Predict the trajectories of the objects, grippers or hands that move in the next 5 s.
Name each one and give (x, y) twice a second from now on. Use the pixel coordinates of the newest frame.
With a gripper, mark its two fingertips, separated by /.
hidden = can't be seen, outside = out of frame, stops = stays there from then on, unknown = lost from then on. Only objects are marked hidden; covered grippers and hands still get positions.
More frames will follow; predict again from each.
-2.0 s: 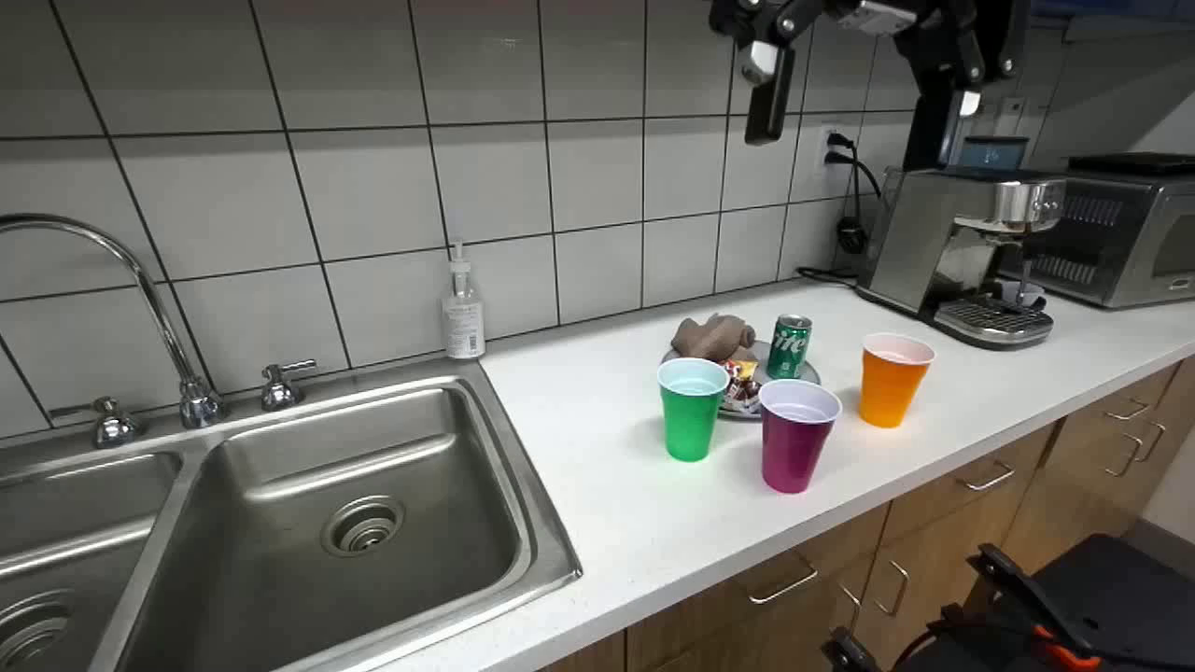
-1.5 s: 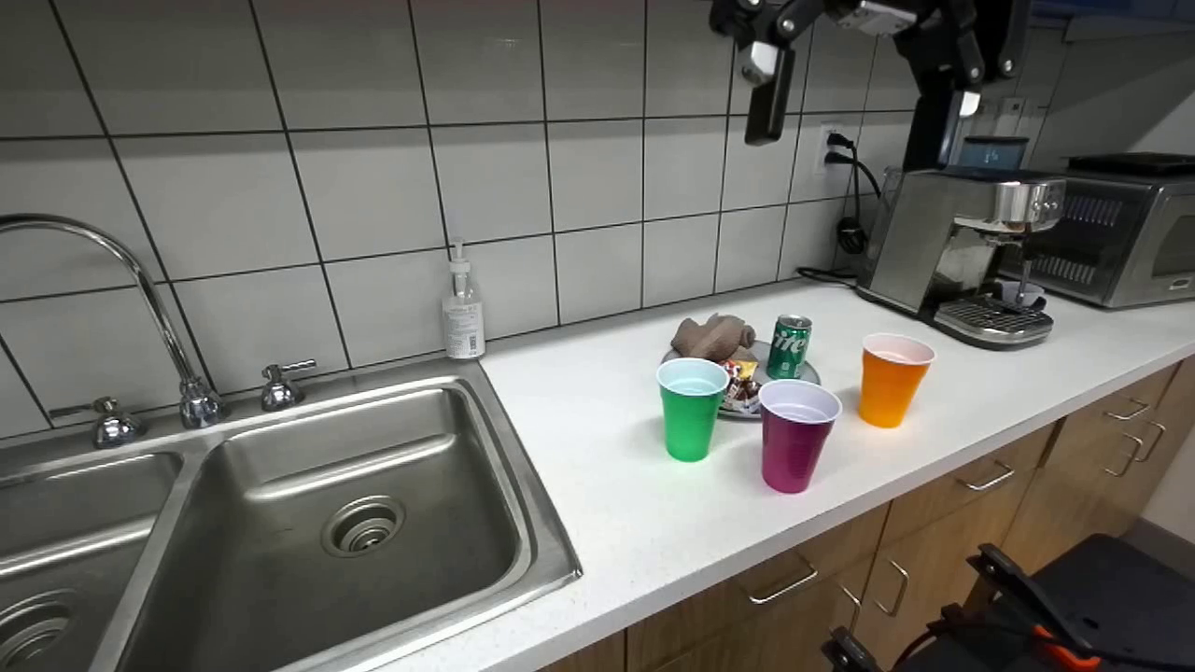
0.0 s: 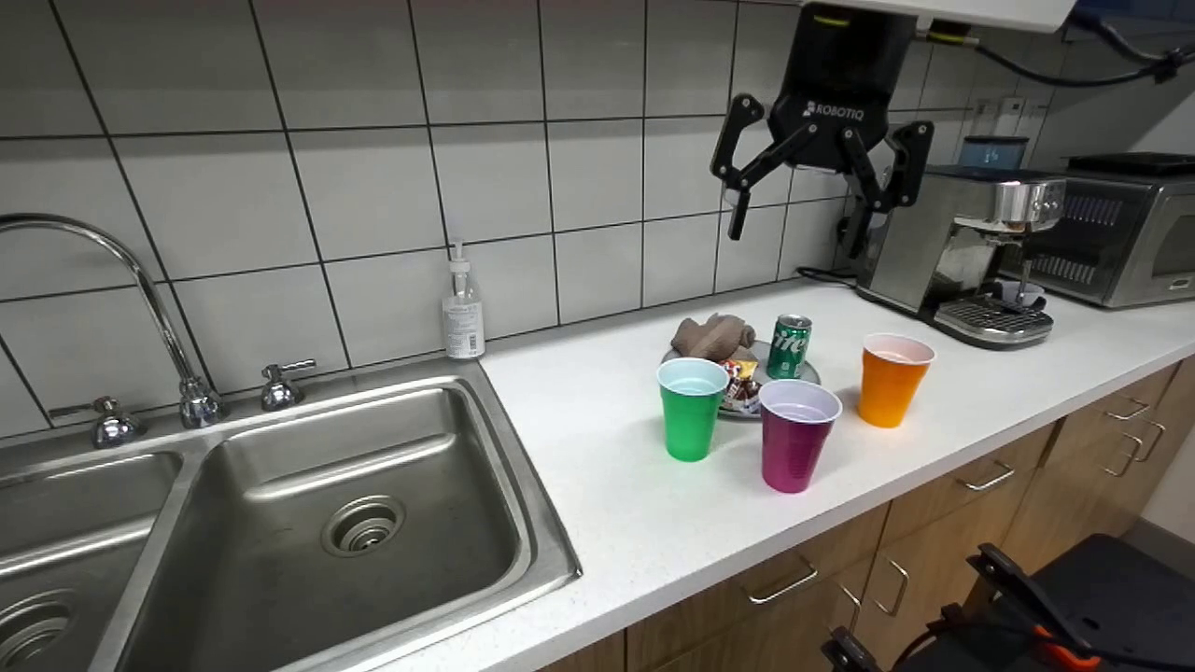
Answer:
gripper: (843, 253)/(739, 238) (844, 271)/(754, 259) (838, 273)/(761, 261) (830, 280)/(762, 267) (830, 295)/(769, 283) (834, 306)/(776, 296) (835, 315)/(779, 306) (823, 326)/(768, 318) (822, 333)/(767, 325) stops

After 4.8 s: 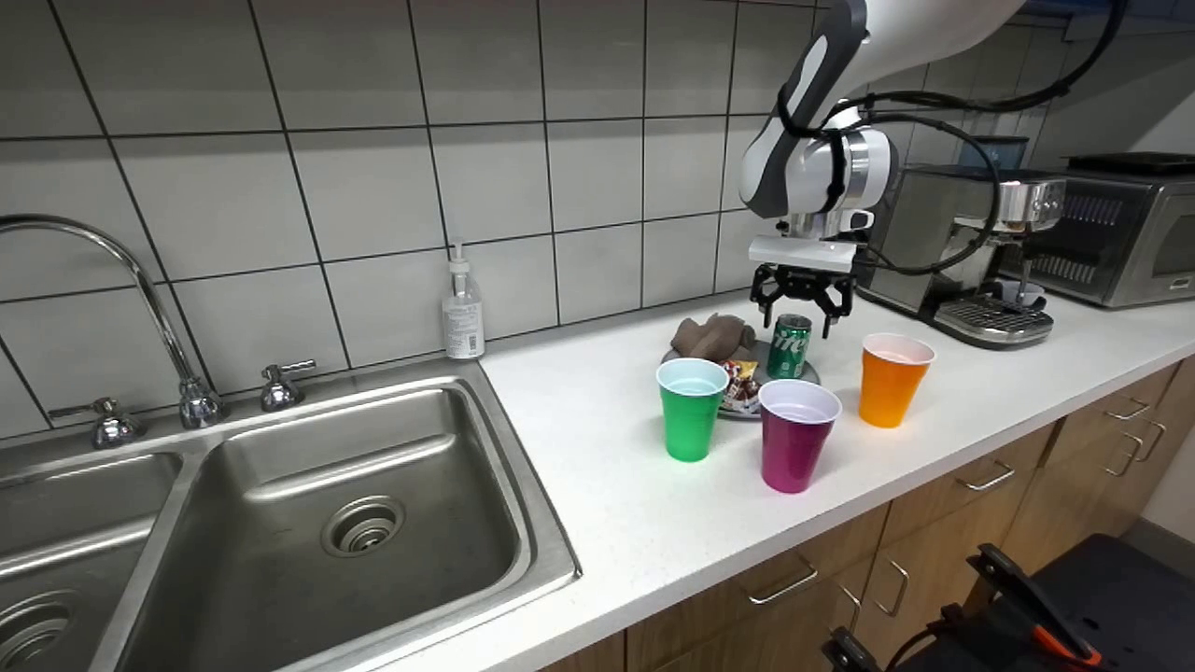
green soda can: (788, 347) (788, 347) (788, 347) (788, 347) (791, 344) (808, 325) (832, 311) (850, 313) (849, 326) stops
gripper: (824, 336)/(770, 328) (824, 336)/(770, 328) (824, 336)/(770, 328) (812, 339)/(776, 333) (812, 338)/(776, 333) (829, 315)/(794, 309) (858, 301)/(822, 294) (874, 306)/(839, 299) (873, 319)/(838, 312) (871, 323)/(837, 315) (878, 314)/(827, 303)

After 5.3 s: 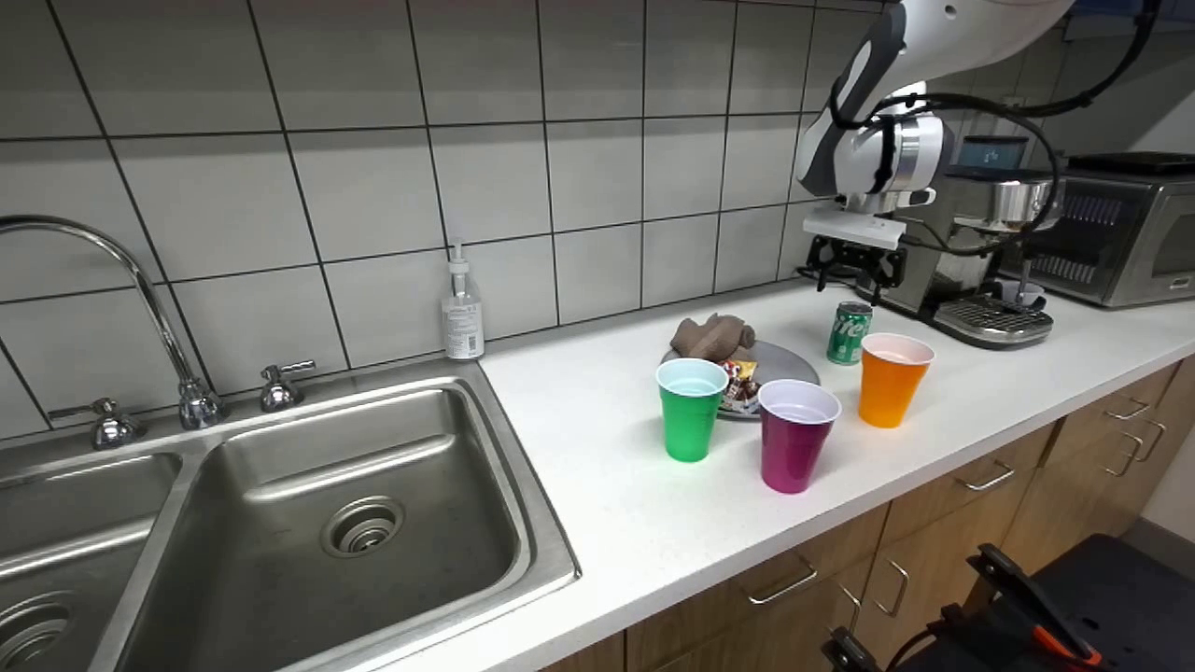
gripper: (874, 303)/(823, 292) (848, 291)/(798, 279) (814, 294)/(765, 283) (784, 306)/(735, 295) (775, 324)/(726, 313) (765, 340)/(715, 329) (758, 348)/(708, 337) (754, 355)/(706, 344) (753, 358)/(706, 347) (738, 359)/(717, 354) (730, 357)/(725, 356)

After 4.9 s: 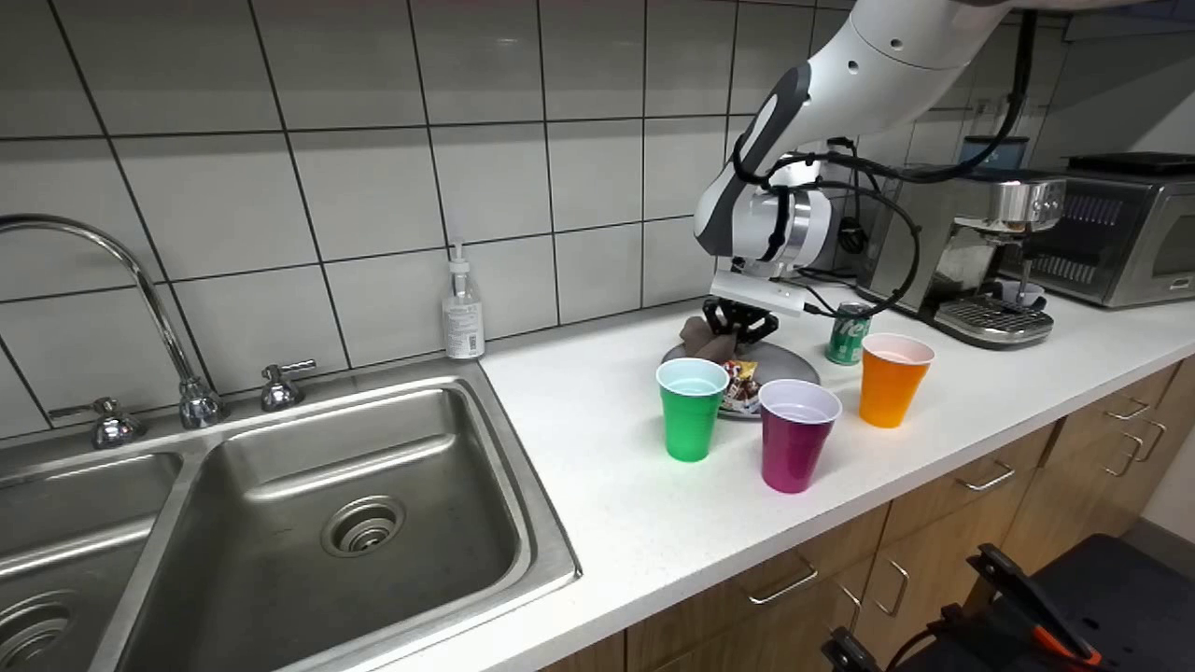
brown cloth: (710, 343) (710, 343) (712, 334) (703, 319) (677, 321) (645, 333) (624, 353) (619, 365) stops
gripper: (730, 357)/(725, 356) (730, 354)/(725, 353) (728, 329)/(723, 328) (713, 315)/(708, 314) (685, 315)/(680, 314) (653, 325)/(648, 324) (635, 346)/(630, 345) (631, 358)/(625, 356) (648, 358)/(613, 352) (665, 341)/(615, 332) (702, 328)/(651, 321)

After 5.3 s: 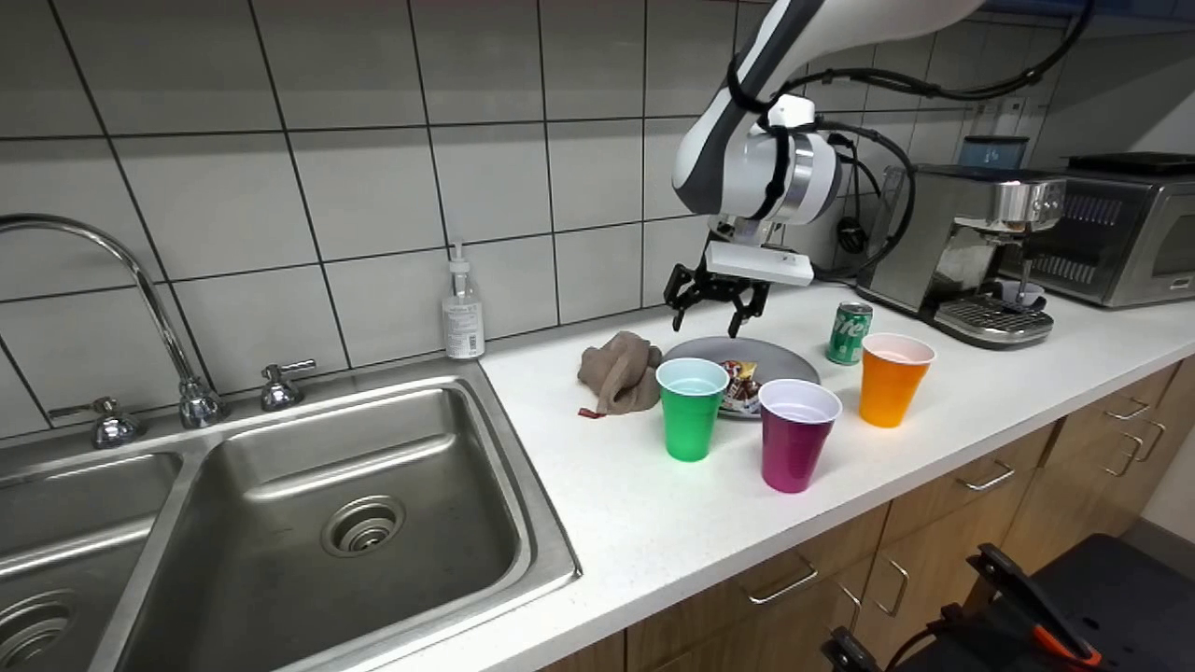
crumpled snack wrapper: (738, 385) (738, 385) (738, 385) (738, 385) (738, 385) (738, 385) (737, 385) (737, 385) (736, 385) (733, 377) (731, 355)
gripper: (728, 334)/(678, 330) (745, 347)/(694, 346) (752, 357)/(701, 359) (753, 365)/(702, 368) (755, 368)/(703, 371) (757, 373)/(706, 377) (751, 379)/(711, 382) (736, 384)/(726, 385) (732, 384)/(731, 384) (732, 377)/(732, 377) (732, 353)/(732, 353)

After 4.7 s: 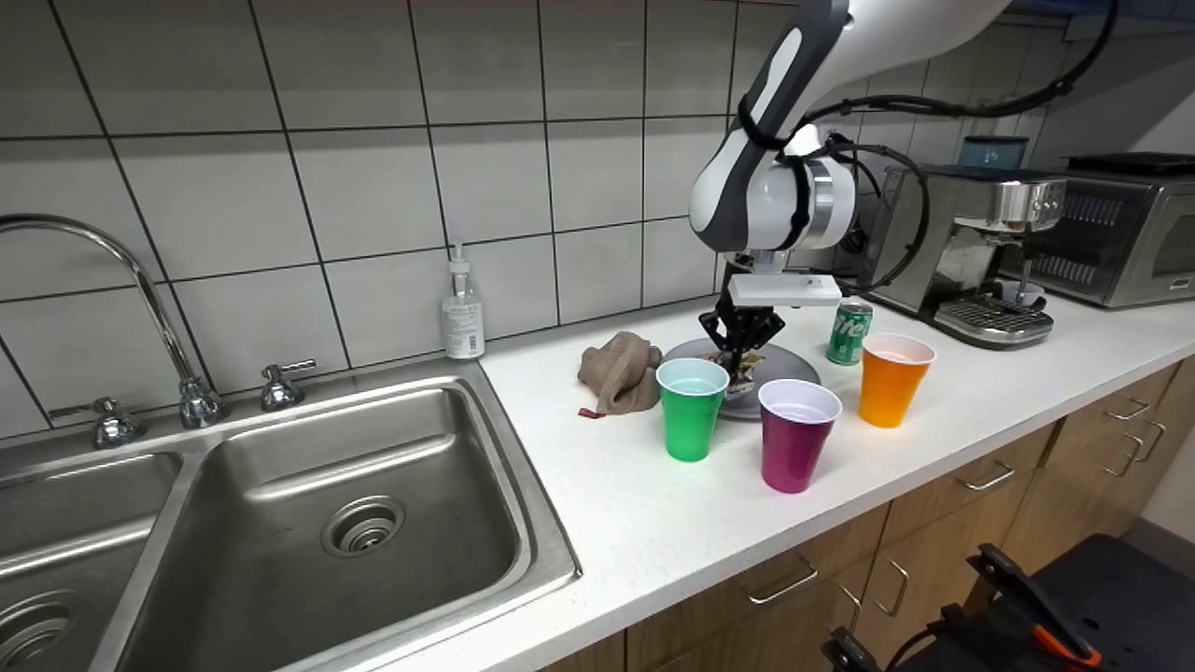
crumpled snack wrapper: (732, 373) (730, 345) (742, 330) (755, 315) (766, 314) (777, 317) (778, 323) stops
gripper: (732, 370)/(731, 370) (735, 343)/(734, 343) (743, 321)/(743, 321) (755, 311)/(755, 311) (771, 308)/(771, 308) (779, 314)/(779, 314) (783, 313)/(774, 312) (794, 313)/(758, 308) (799, 308)/(751, 302) (797, 311)/(746, 307) (792, 310)/(741, 309)

